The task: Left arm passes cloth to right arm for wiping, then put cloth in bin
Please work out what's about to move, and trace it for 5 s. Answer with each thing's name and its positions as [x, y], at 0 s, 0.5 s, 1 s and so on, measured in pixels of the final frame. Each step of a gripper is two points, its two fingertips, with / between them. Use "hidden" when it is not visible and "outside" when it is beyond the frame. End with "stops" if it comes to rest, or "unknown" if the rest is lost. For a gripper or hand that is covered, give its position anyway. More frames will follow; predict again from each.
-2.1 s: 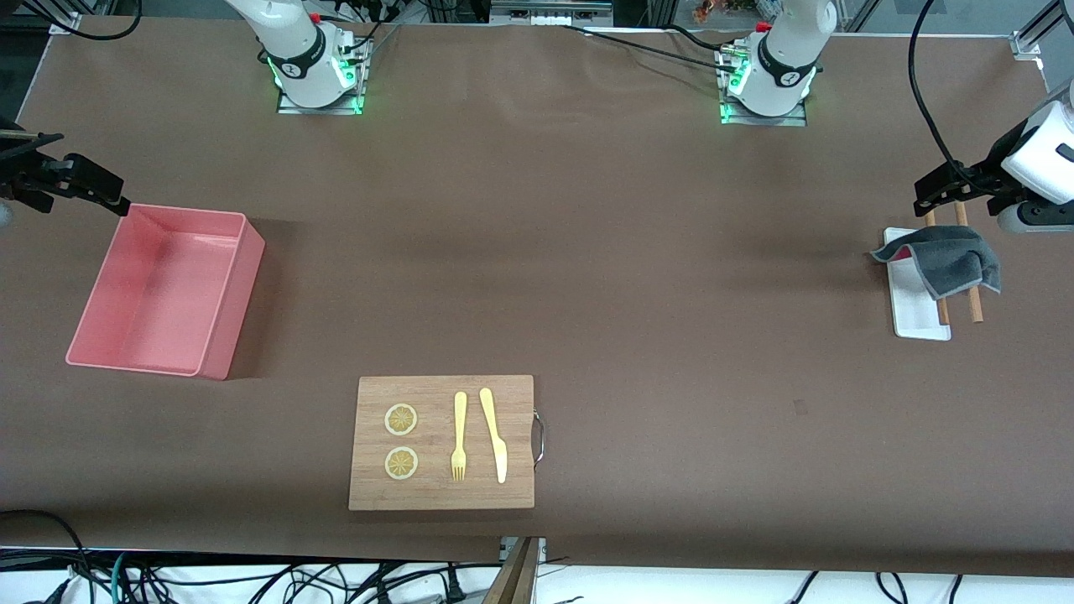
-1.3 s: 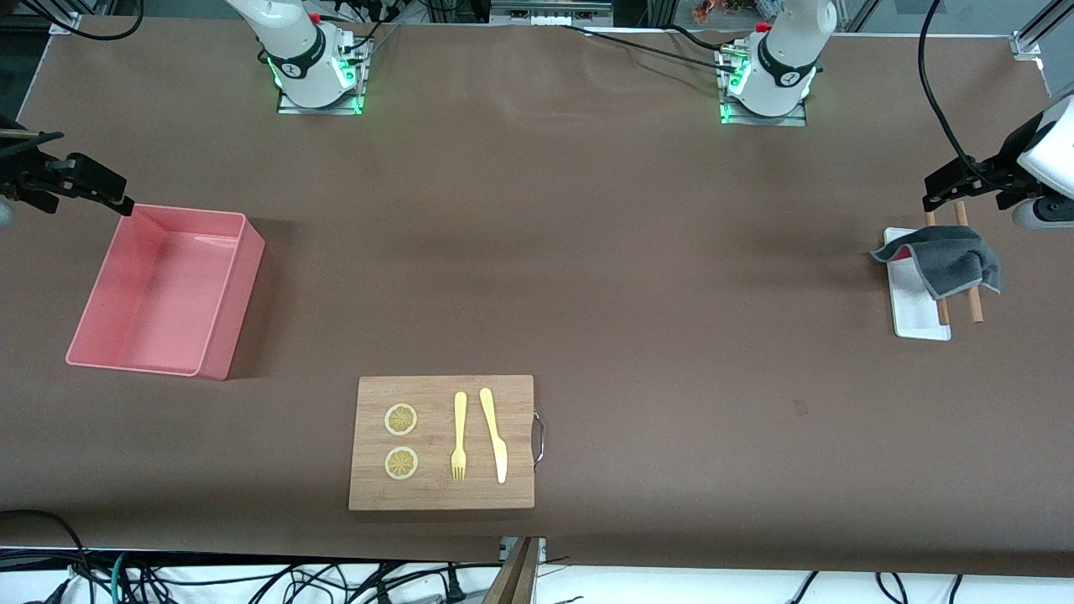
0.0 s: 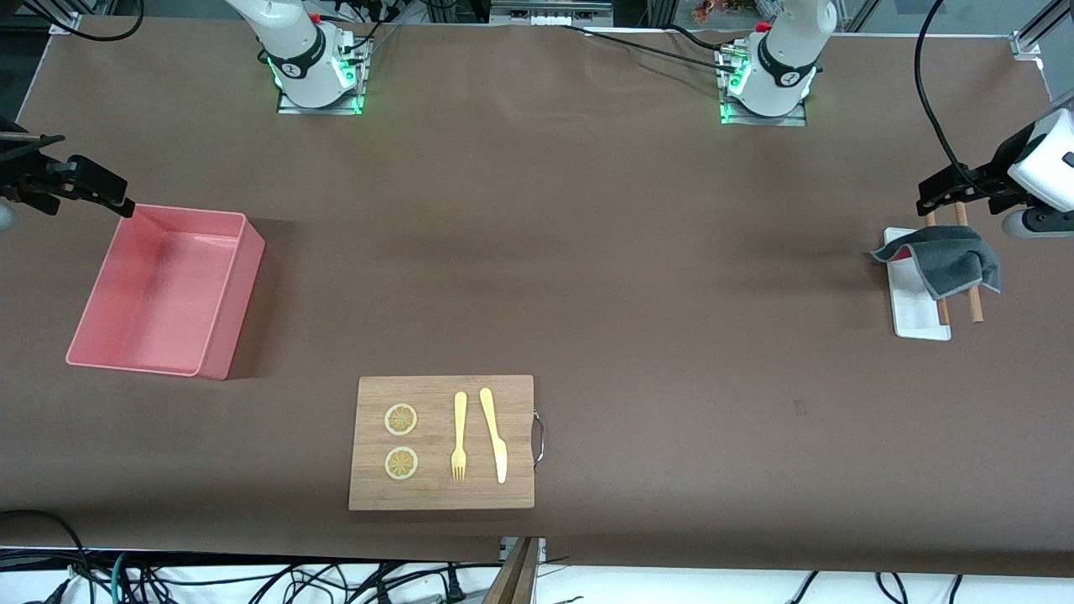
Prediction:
robot's left gripper: [922, 209]/[989, 207] [919, 213]/[985, 211] [919, 213]/[985, 211] [919, 213]/[985, 211] [919, 216]/[985, 213] [919, 216]/[984, 214] [919, 216]/[985, 214] [920, 216]/[986, 214] [921, 216]/[986, 214] [929, 249]/[990, 246] [952, 278]/[1003, 289]

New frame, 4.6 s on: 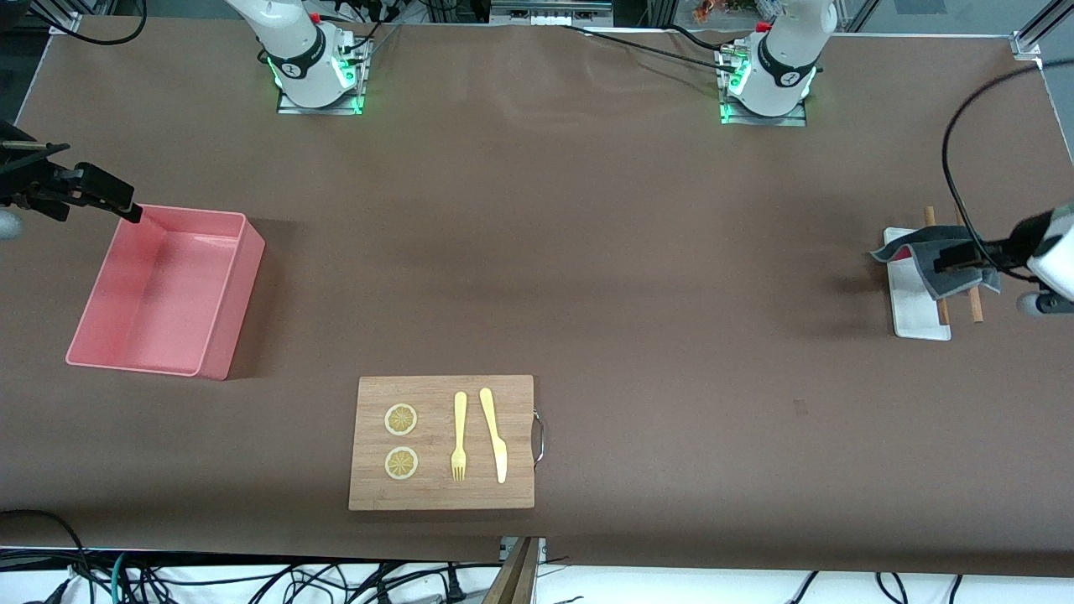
dark grey cloth: [943, 260] [943, 260] [943, 260] [943, 260] [943, 260] [941, 258] [938, 257] [952, 253] [888, 267] [747, 259] [624, 235]
robot's left gripper: [936, 263]/[995, 260] [957, 274]/[1007, 288] [979, 256]/[1021, 290] [982, 238]/[1016, 276] [960, 232]/[989, 268] [964, 237]/[982, 261] [971, 245]/[977, 253] [990, 242]/[991, 243] [937, 252]/[938, 253] [777, 251]/[778, 252] [634, 216]/[635, 217]
robot's right gripper: [69, 215]/[136, 217] [69, 215]/[136, 217] [74, 217]/[139, 219] [74, 218]/[139, 219] [73, 218]/[139, 219] [73, 218]/[138, 219] [73, 218]/[139, 219] [73, 218]/[139, 219] [79, 223]/[144, 224] [104, 234]/[166, 235] [150, 233]/[207, 243]

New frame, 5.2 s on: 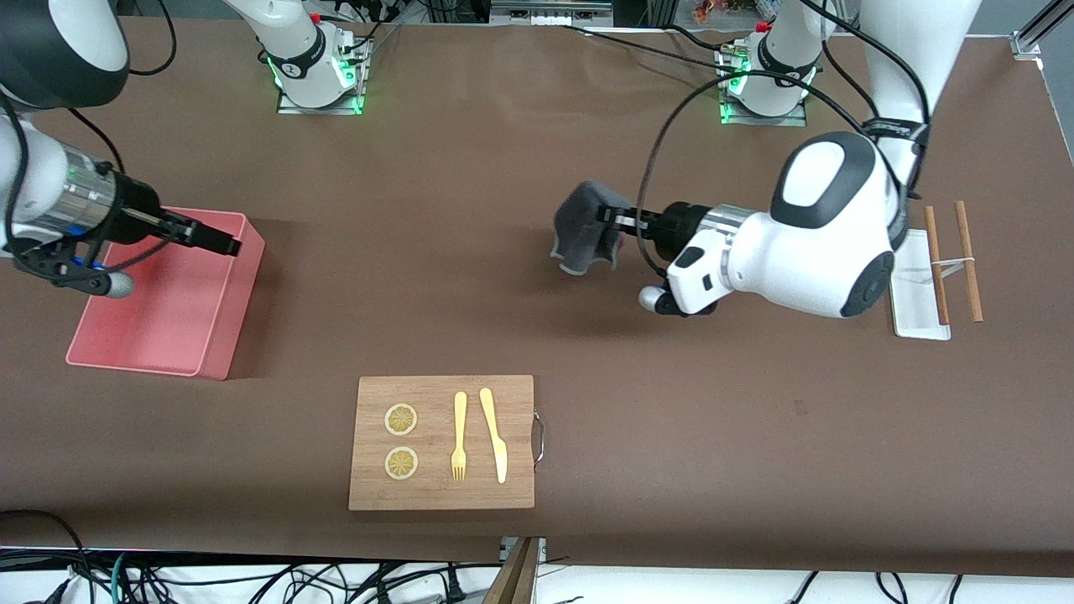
dark grey cloth: [587, 226] [470, 205] [436, 218] [435, 220] [437, 221] [451, 218] [454, 236] [456, 256] [470, 264] [493, 261] [499, 262]
robot's left gripper: [600, 210]/[601, 211] [482, 188]/[483, 188] [442, 197]/[442, 197] [441, 201]/[441, 200] [441, 203]/[442, 202] [442, 209]/[447, 204] [445, 221]/[457, 206] [471, 245]/[503, 215] [590, 254]/[631, 219] [738, 266]/[789, 251] [788, 174]/[854, 174]
robot's right gripper: [184, 232]/[235, 249] [274, 236]/[310, 271] [344, 222]/[375, 265] [379, 209]/[404, 258] [399, 205]/[420, 253] [431, 215]/[438, 230] [440, 221]/[441, 222] [443, 223]/[444, 224] [459, 231]/[459, 232] [481, 228]/[482, 229] [477, 235]/[478, 236]

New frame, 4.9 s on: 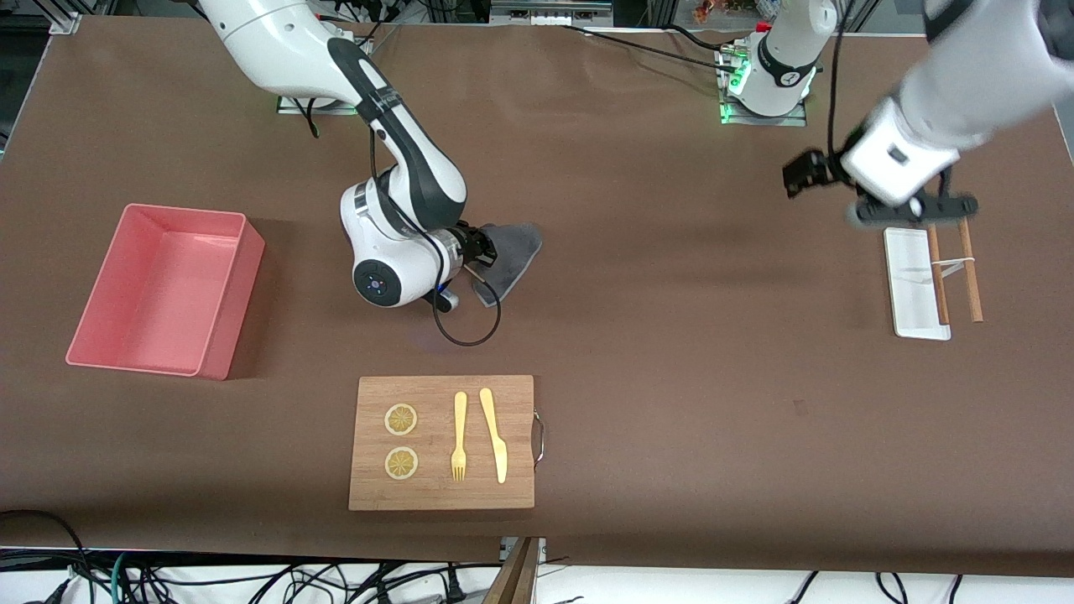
dark grey cloth: [507, 260] [472, 269] [410, 273] [360, 275] [360, 281] [390, 285] [444, 280] [501, 275] [513, 279] [478, 282] [417, 283]
robot's left gripper: [791, 190]/[855, 188] [842, 200]/[906, 204] [863, 212]/[928, 217] [858, 213]/[923, 219] [862, 212]/[927, 217] [864, 203]/[930, 207] [884, 212]/[951, 214] [879, 223]/[946, 225] stops
robot's right gripper: [483, 232]/[483, 232] [439, 254]/[440, 254] [375, 265]/[376, 265] [319, 274]/[320, 274] [323, 279]/[324, 279] [392, 278]/[393, 278] [464, 274]/[465, 275] [509, 276]/[510, 277] [512, 277]/[513, 277] [444, 278]/[445, 278] [375, 285]/[375, 285]

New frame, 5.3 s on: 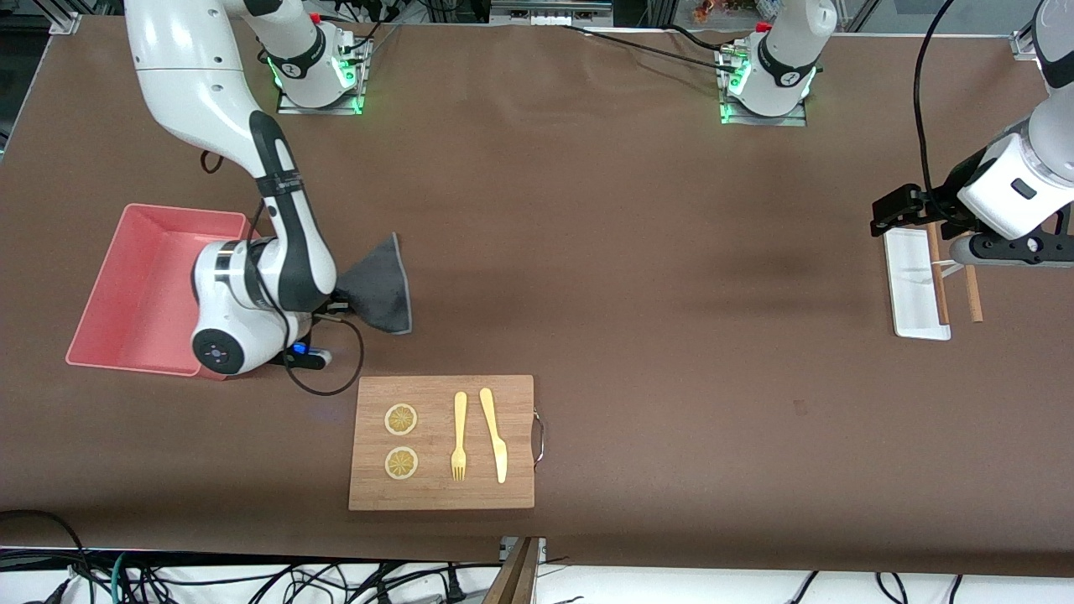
dark grey cloth: [374, 287] [327, 293] [252, 266] [156, 250] [159, 269] [178, 292] [178, 298] [171, 304] stops
robot's right gripper: [332, 289]/[333, 289] [301, 284]/[302, 284] [209, 244]/[210, 244] [109, 229]/[110, 229] [113, 250]/[114, 250] [140, 281]/[141, 281] [147, 298]/[167, 295] [120, 284]/[173, 277] [123, 222]/[185, 221] [62, 182]/[129, 185] [42, 168]/[111, 173]

